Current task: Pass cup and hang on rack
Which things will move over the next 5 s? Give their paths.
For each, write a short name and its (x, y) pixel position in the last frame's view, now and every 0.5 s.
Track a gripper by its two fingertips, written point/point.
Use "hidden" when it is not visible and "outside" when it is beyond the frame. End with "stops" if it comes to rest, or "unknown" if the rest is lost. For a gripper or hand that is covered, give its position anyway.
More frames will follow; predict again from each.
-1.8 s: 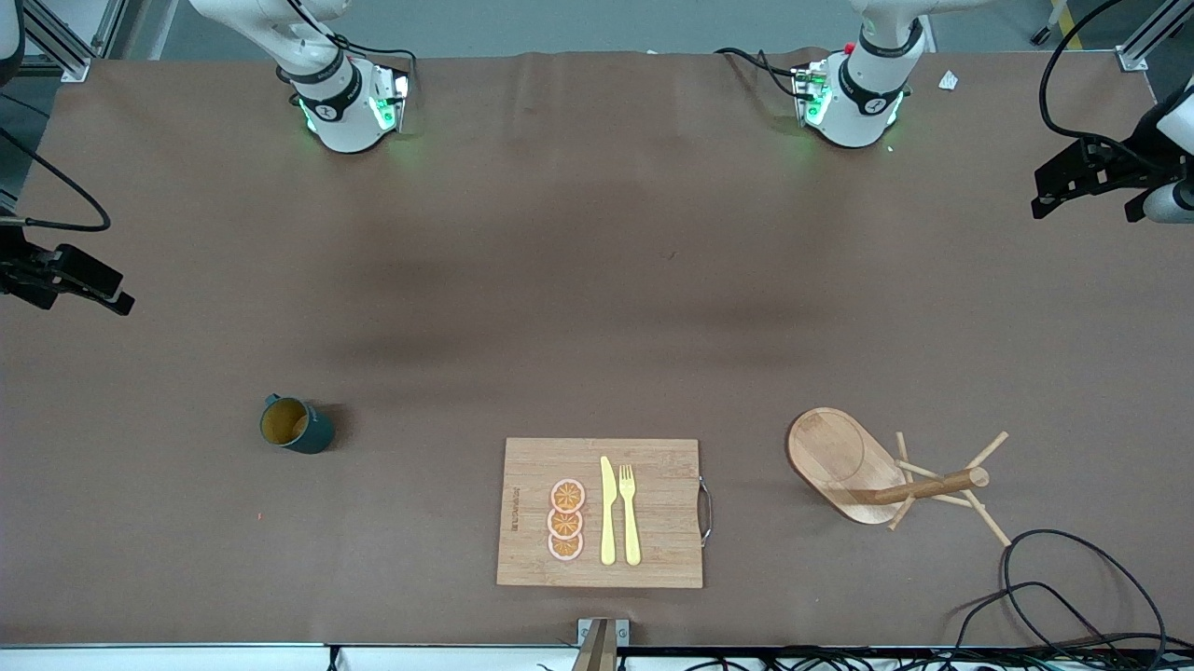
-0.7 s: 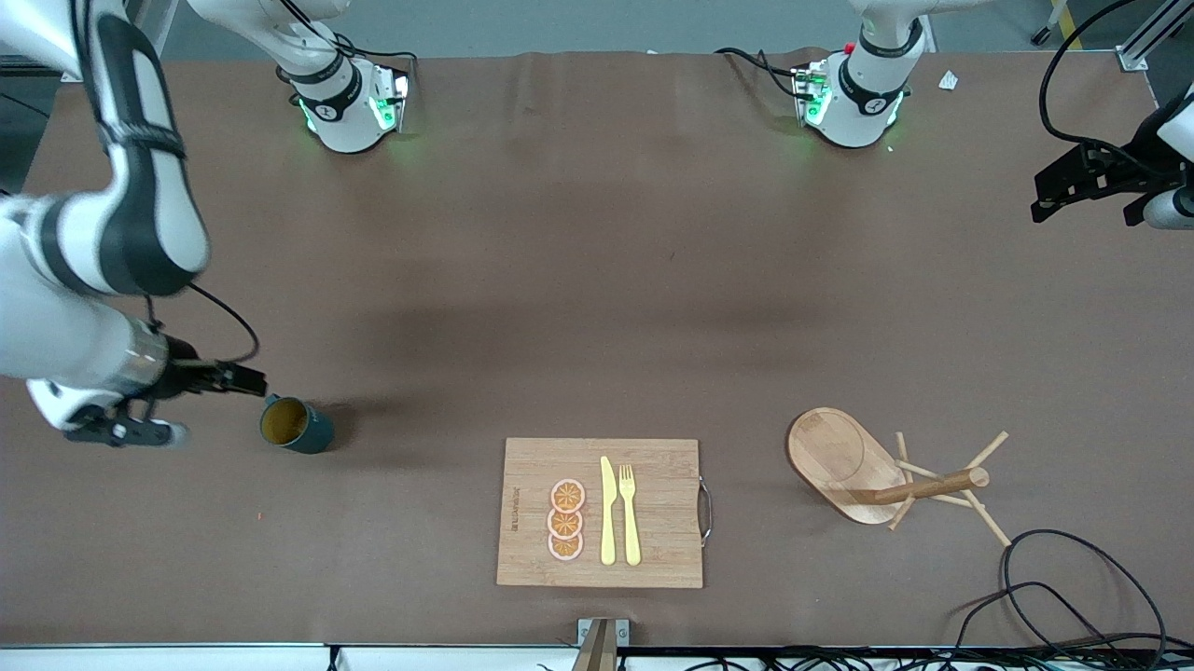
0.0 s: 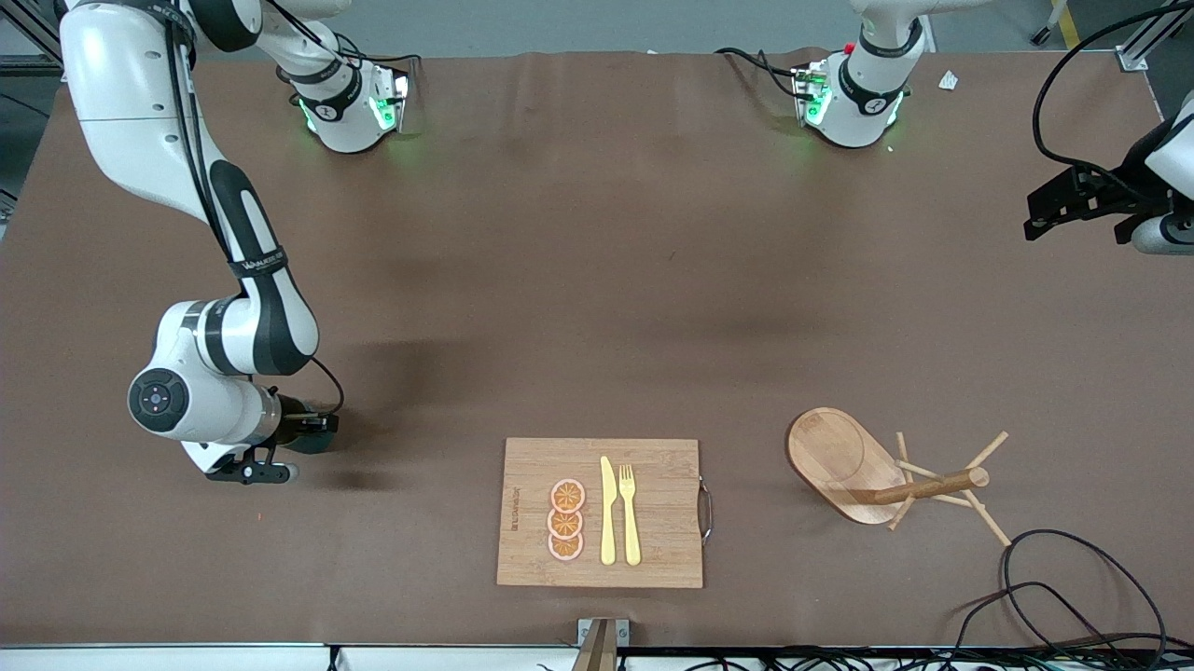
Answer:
dark teal mug: (297, 425) (300, 434) (413, 441) (545, 402) (655, 367) stops
robot's left gripper: (1029, 234)/(1113, 237) (1026, 240)/(1109, 244) (1025, 240)/(1107, 244) (1025, 241)/(1108, 244) (1013, 250)/(1093, 254) (1008, 255)/(1088, 260) (966, 260)/(1045, 268) (853, 284)/(927, 282) (736, 310)/(801, 297) (644, 324)/(696, 301) (606, 335)/(648, 305)
robot's right gripper: (295, 424)/(329, 426) (312, 434)/(314, 434) (429, 433)/(431, 432) (605, 377)/(608, 377) (669, 360)/(672, 360) (654, 361)/(678, 361) (570, 387)/(629, 392) (290, 439)/(352, 456) (124, 434)/(186, 452) (71, 399)/(137, 413) (47, 331)/(117, 340)

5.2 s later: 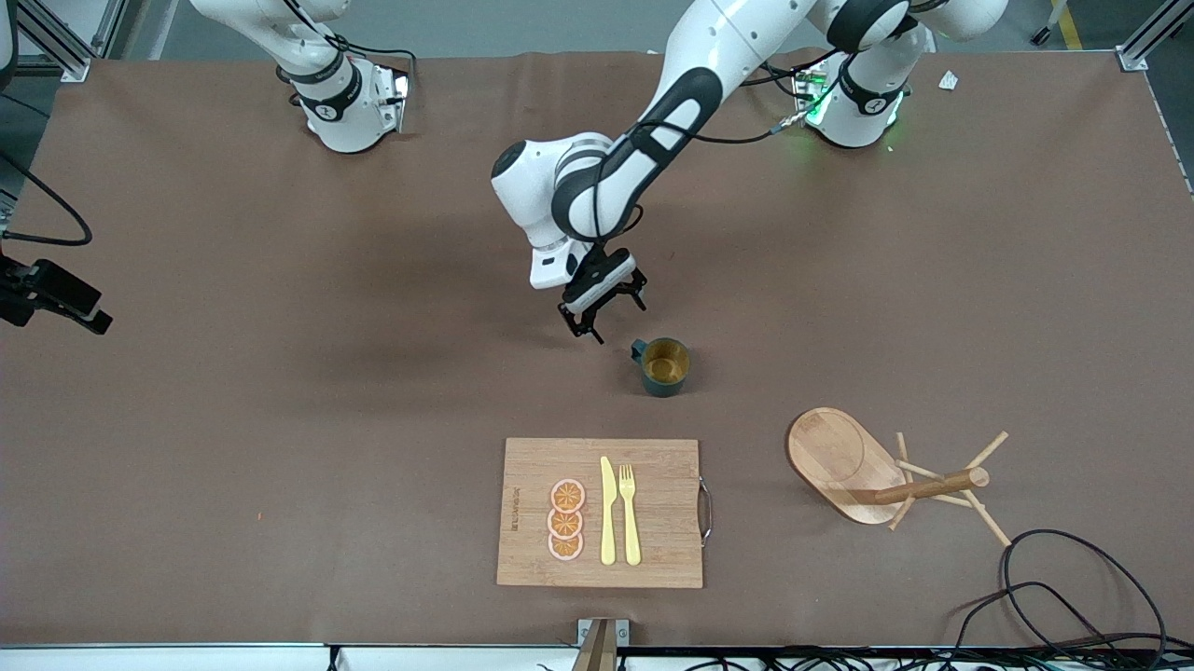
dark teal mug: (662, 365) (662, 365) (662, 365) (662, 365) (662, 365) (662, 365) (665, 369) (669, 383) (695, 401) (746, 419) (811, 449)
robot's left gripper: (602, 339)/(640, 308) (616, 342)/(652, 312) (621, 347)/(656, 317) (622, 355)/(650, 330) (630, 358)/(651, 336) (637, 363)/(654, 346) (639, 361)/(646, 353) (638, 375)/(646, 367) (655, 394)/(660, 384) (717, 411)/(720, 398) (799, 438)/(798, 422)
robot's right gripper: (29, 319)/(103, 327) (25, 308)/(100, 315) (19, 308)/(94, 315) (18, 298)/(93, 305) (24, 293)/(99, 298) (5, 285)/(81, 291) stops

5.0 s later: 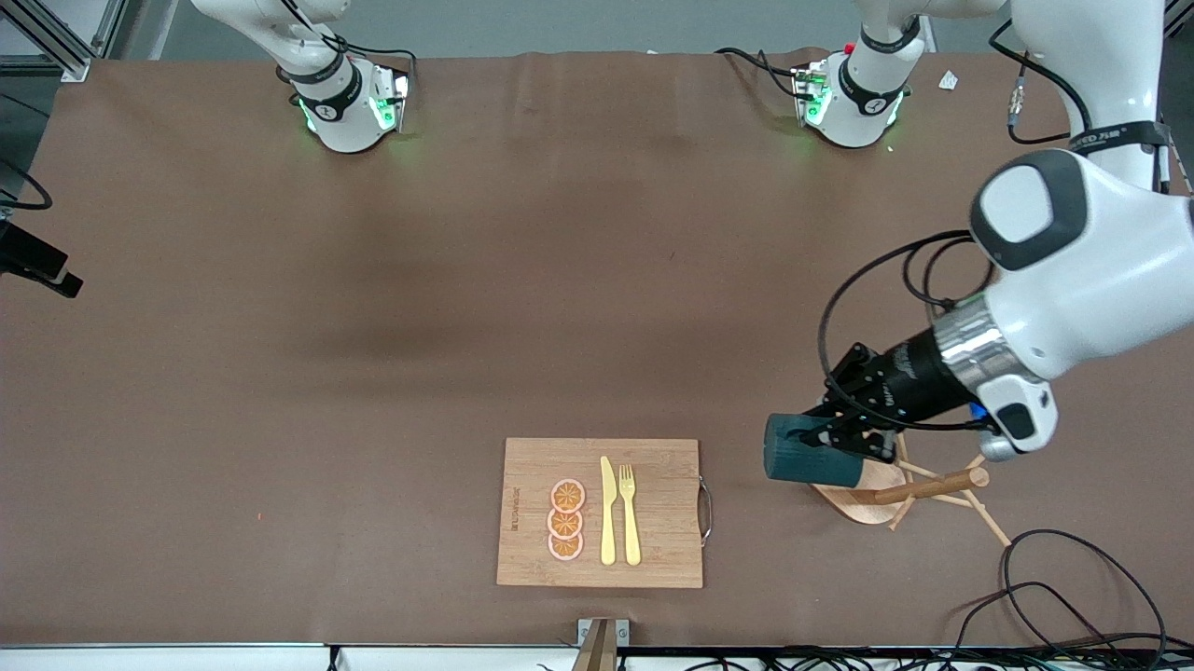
dark teal mug: (815, 451) (834, 453) (855, 449) (871, 459) (884, 468) (893, 471) stops
robot's left gripper: (803, 440)/(801, 424) (838, 445)/(837, 430) (857, 438)/(858, 425) (880, 452)/(880, 438) (893, 464)/(890, 449) (899, 467)/(897, 452) (908, 470)/(905, 455) (918, 486)/(908, 443) (959, 470)/(947, 406) (970, 381)/(1001, 335) (1018, 311)/(1082, 286)

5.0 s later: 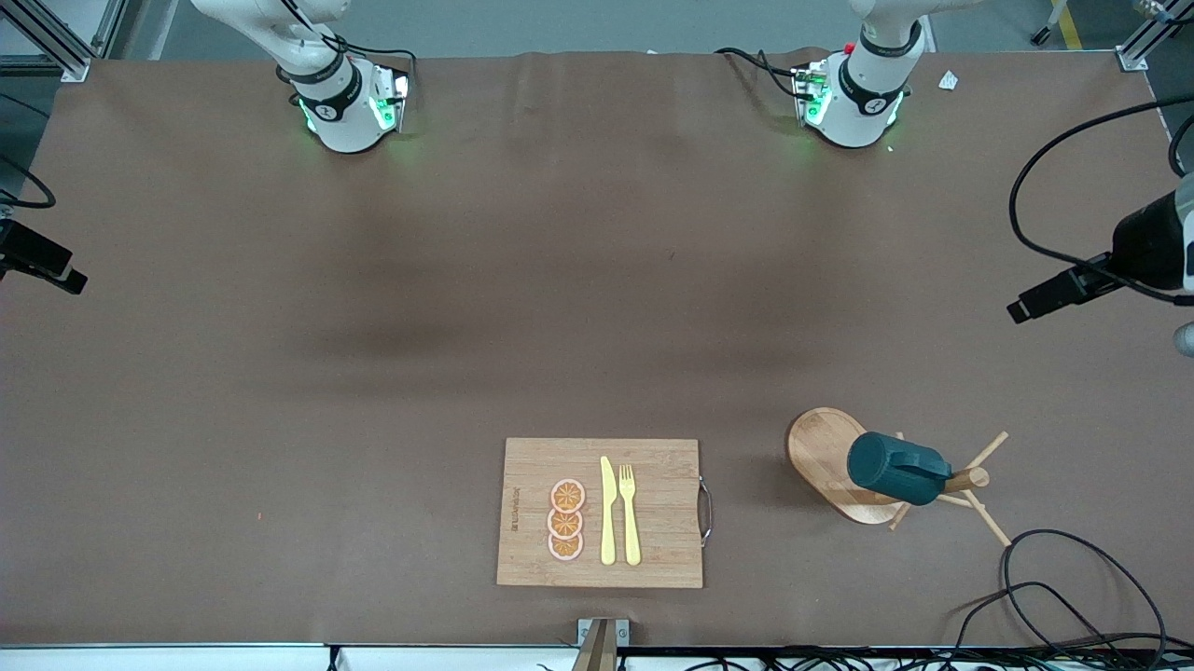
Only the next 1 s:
robot's left gripper: (1015, 314)/(1078, 289) (1048, 248)/(1124, 235) (1001, 216)/(1078, 209)

